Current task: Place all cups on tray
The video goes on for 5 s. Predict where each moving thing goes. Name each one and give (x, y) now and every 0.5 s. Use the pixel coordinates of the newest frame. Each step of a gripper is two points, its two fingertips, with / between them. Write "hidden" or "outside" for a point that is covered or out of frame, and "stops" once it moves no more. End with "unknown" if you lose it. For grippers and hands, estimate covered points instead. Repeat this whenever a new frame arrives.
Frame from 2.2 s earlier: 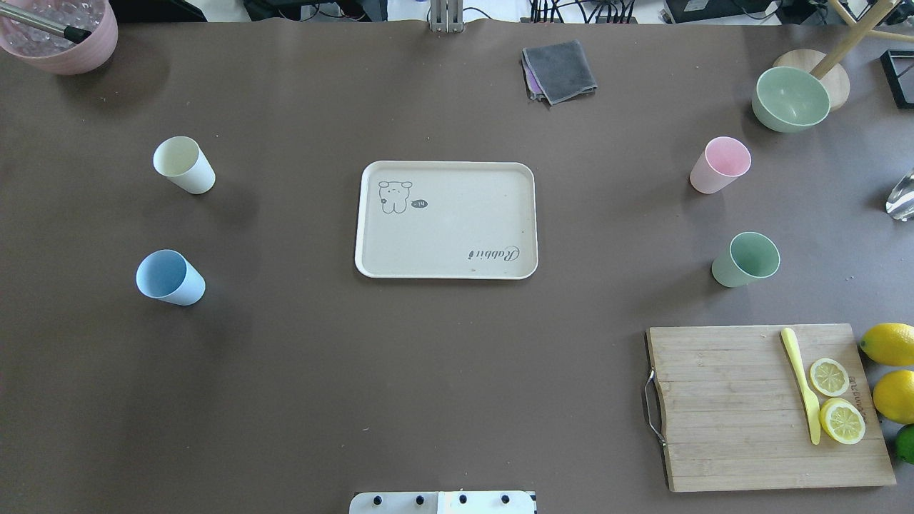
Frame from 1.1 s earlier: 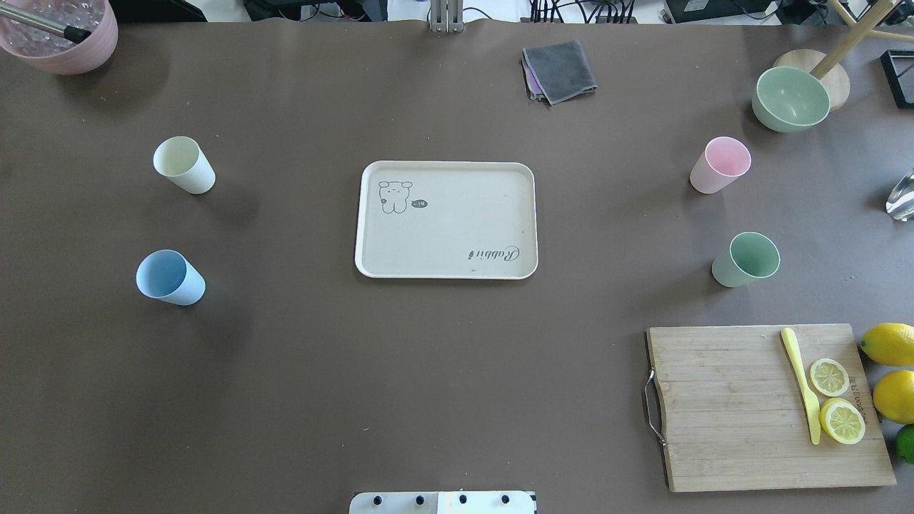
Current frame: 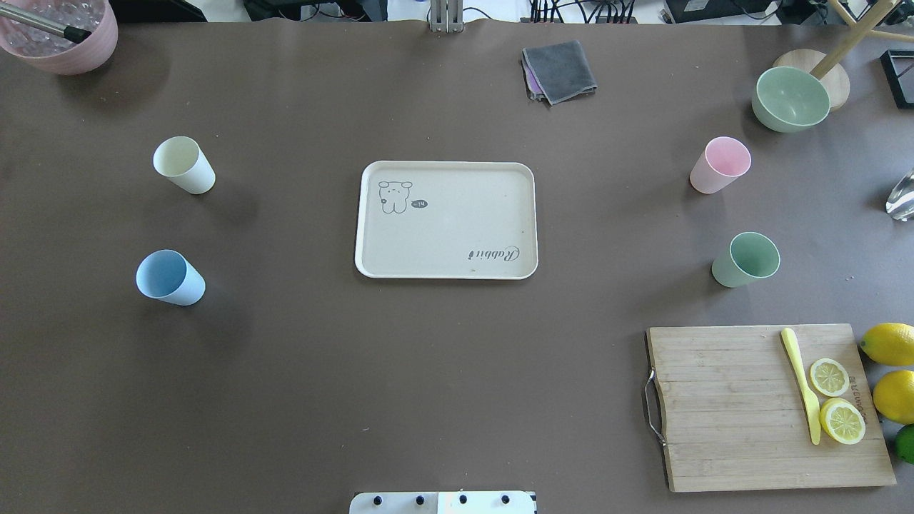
cream cup: (184, 166) (184, 166) (184, 166) (184, 166) (187, 164) (190, 161) (193, 159) (273, 163) (367, 169) (383, 171) (390, 177)
robot's left gripper: outside outside (59, 96)/(104, 100) (122, 125)/(167, 133) (137, 144)/(180, 154) (160, 159)/(183, 165) (179, 158)/(180, 158) (252, 160)/(254, 160) (355, 172)/(357, 172) (366, 174)/(368, 174) (359, 174)/(387, 175)
robot's right gripper: outside (911, 125)/outside (796, 130)/(852, 136) (787, 134)/(843, 140) (786, 135)/(842, 141) (785, 135)/(841, 141) (785, 135)/(841, 141) (787, 138)/(843, 144) (787, 139)/(843, 145) (785, 143)/(840, 149) (792, 155)/(847, 161)

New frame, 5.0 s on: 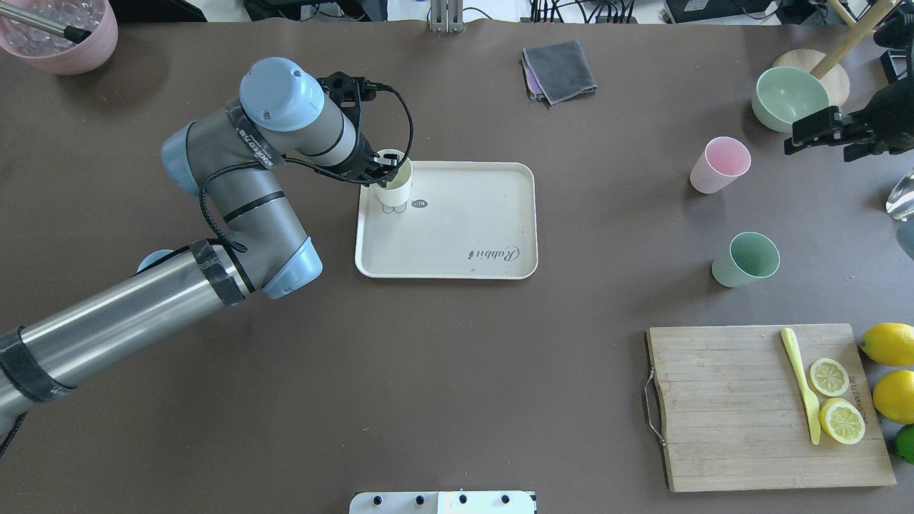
green cup: (745, 260) (745, 260) (745, 260) (745, 260) (745, 258) (711, 242) (641, 232) (557, 230) (505, 233) stops
robot's left gripper: (357, 171)/(385, 172) (218, 88)/(269, 96) (96, 45)/(145, 63) (88, 45)/(137, 64) (91, 48)/(140, 66) (91, 50)/(141, 68) (92, 53)/(141, 71) (94, 58)/(144, 76) (97, 61)/(146, 78) (97, 66)/(147, 82) (87, 139)/(139, 150)
robot's right gripper: (792, 156)/(847, 162) (789, 200)/(846, 206) (766, 246)/(823, 246) (747, 253)/(798, 251) (758, 255)/(770, 254) (750, 249)/(751, 248) (646, 224)/(648, 224) (535, 228)/(537, 228) (517, 229)/(529, 232) (505, 200)/(556, 211) (583, 133)/(641, 142)

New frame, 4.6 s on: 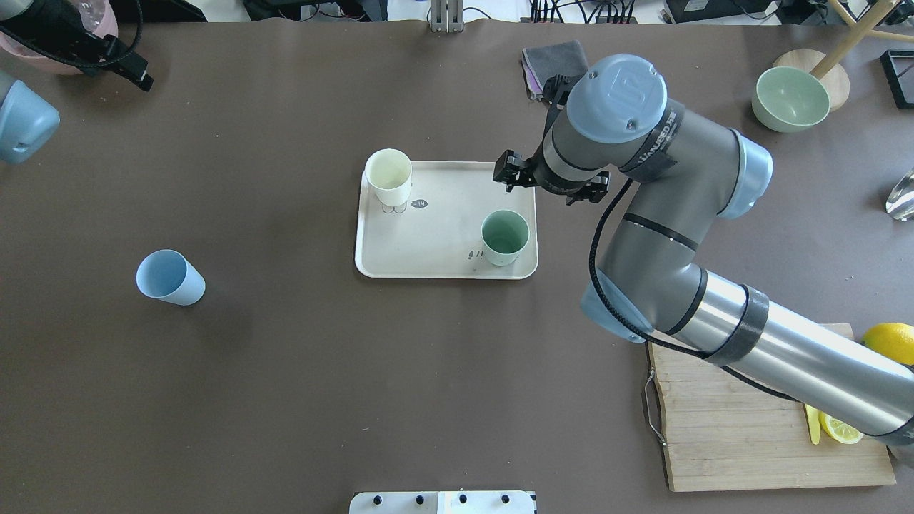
blue cup: (170, 278) (170, 278) (170, 278) (170, 278) (176, 275) (208, 256) (240, 238) (321, 235) (393, 234) stops
robot's left gripper: (95, 74)/(146, 88) (89, 164)/(141, 175) (101, 237)/(150, 248) (120, 263)/(166, 275) (145, 268)/(172, 276) (175, 264)/(177, 265) (264, 237)/(265, 237) (360, 239)/(362, 239) (369, 228)/(382, 229) (278, 165)/(330, 169) (55, 100)/(104, 120)
robot's right gripper: (513, 186)/(567, 198) (623, 124)/(682, 129) (762, 119)/(823, 115) (785, 126)/(846, 120) (788, 128)/(848, 123) (792, 133)/(853, 127) (798, 140)/(859, 135) (801, 145)/(861, 140) (797, 147)/(856, 142) (781, 154)/(839, 149) (747, 152)/(798, 148)

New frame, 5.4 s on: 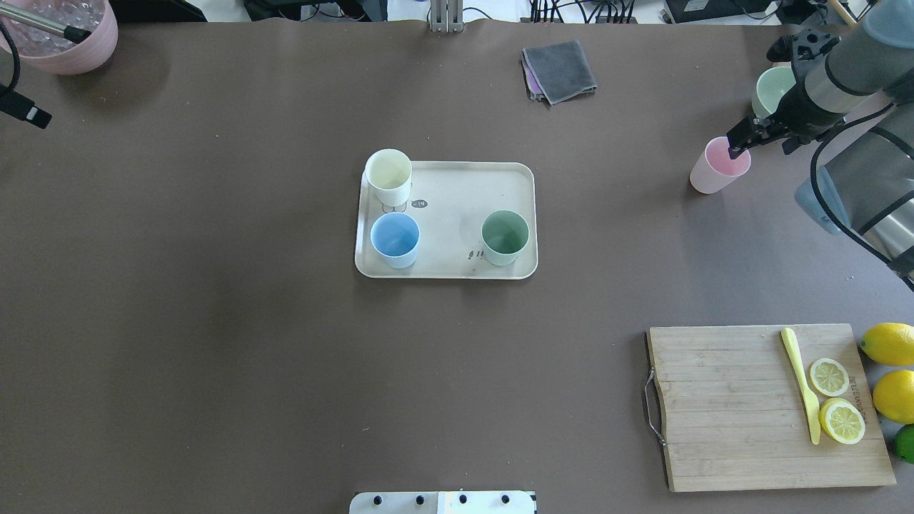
pink cup: (720, 166) (719, 165) (697, 154) (645, 154) (578, 167) (511, 181) (501, 181) stops
robot's left gripper: outside/(42, 121) outside/(40, 121) outside/(42, 123) outside/(30, 121) outside/(3, 120) outside/(0, 122) outside/(0, 123) outside outside outside outside
robot's right gripper: (731, 155)/(781, 151) (718, 173)/(753, 169) (717, 165)/(719, 165) (647, 151)/(649, 151) (553, 167)/(555, 168) (513, 190)/(520, 192) (501, 154)/(547, 163) (616, 94)/(669, 98) (849, 86)/(906, 78) outside outside

